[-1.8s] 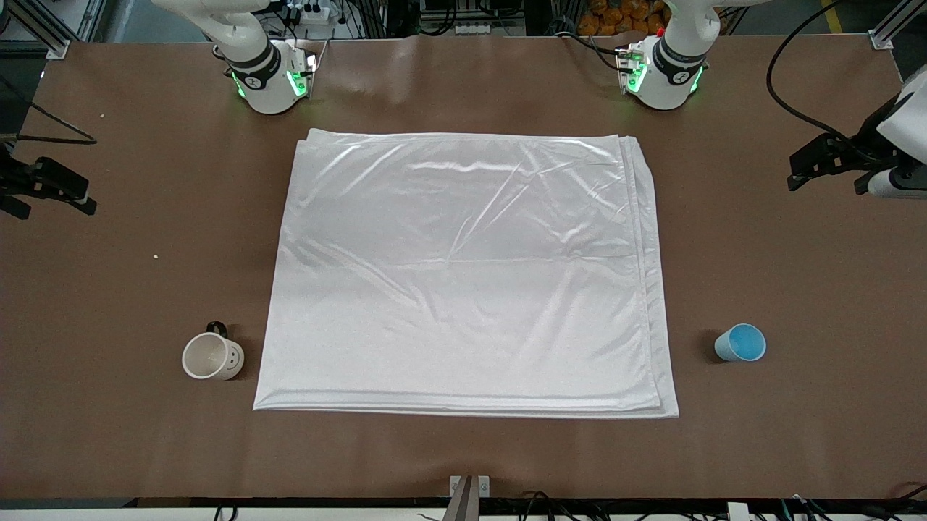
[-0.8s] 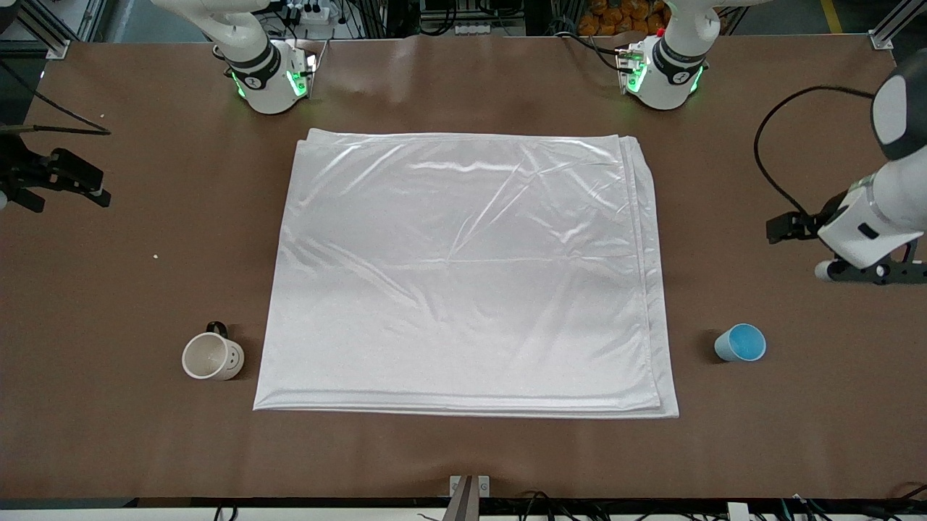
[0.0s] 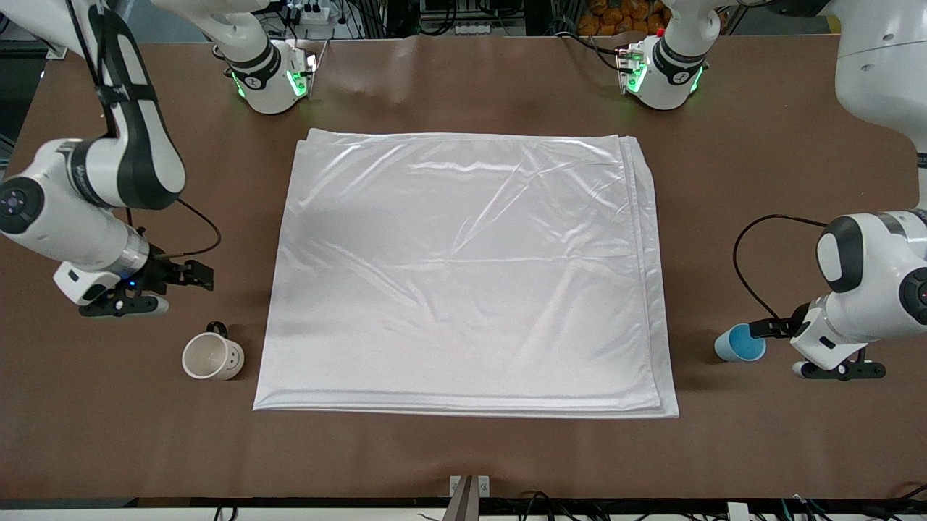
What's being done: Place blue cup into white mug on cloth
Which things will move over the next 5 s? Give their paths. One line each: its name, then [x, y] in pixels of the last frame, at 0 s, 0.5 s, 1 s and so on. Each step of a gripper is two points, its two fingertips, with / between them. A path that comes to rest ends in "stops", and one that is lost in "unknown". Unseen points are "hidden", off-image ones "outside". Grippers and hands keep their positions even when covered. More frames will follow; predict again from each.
white mug: [213, 355] [213, 355] [213, 355] [211, 365] [326, 342] [464, 294] [500, 282] [510, 279] stops
blue cup: [740, 343] [740, 343] [740, 343] [747, 349] [772, 353] [728, 357] [678, 351] [632, 341] [593, 322] [536, 293] [514, 281]
left gripper: [211, 289]/[213, 271] [236, 318]/[240, 301] [230, 334]/[235, 317] [225, 343]/[227, 333] [340, 316]/[343, 307] [480, 274]/[480, 266] [515, 264]/[516, 256] [524, 258]/[525, 247] [488, 242]/[489, 222] [299, 248]/[304, 225] [150, 241]/[154, 224]
right gripper: [752, 337]/[749, 324] [739, 347]/[737, 334] [742, 349]/[740, 339] [753, 349]/[752, 342] [779, 350]/[776, 343] [736, 354]/[733, 346] [683, 350]/[680, 343] [633, 341]/[630, 335] [593, 322]/[590, 317] [534, 293]/[531, 287] [510, 280]/[507, 274]

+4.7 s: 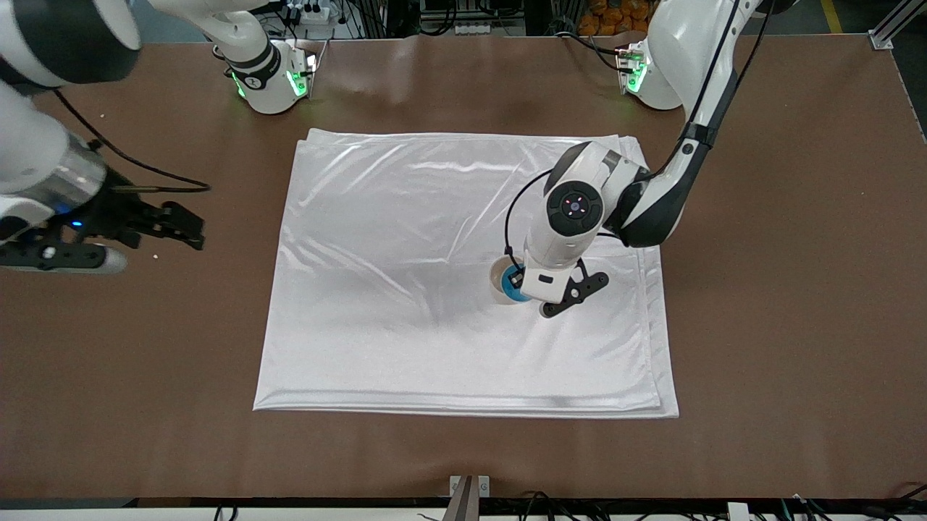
left gripper: [200, 249]/[203, 226] [117, 236]/[122, 223] [116, 235]/[121, 222] [130, 234]/[133, 221] [141, 234]/[145, 221] stops
right gripper: [516, 282]/[513, 276] [507, 278]/[504, 272] [500, 281]/[496, 272] [507, 295]/[498, 281] [563, 327]/[555, 316] [671, 353]/[663, 340] [765, 349]/[759, 333] [816, 293]/[813, 282] [817, 224]/[814, 213] [818, 196]/[815, 184] [818, 195]/[815, 184]

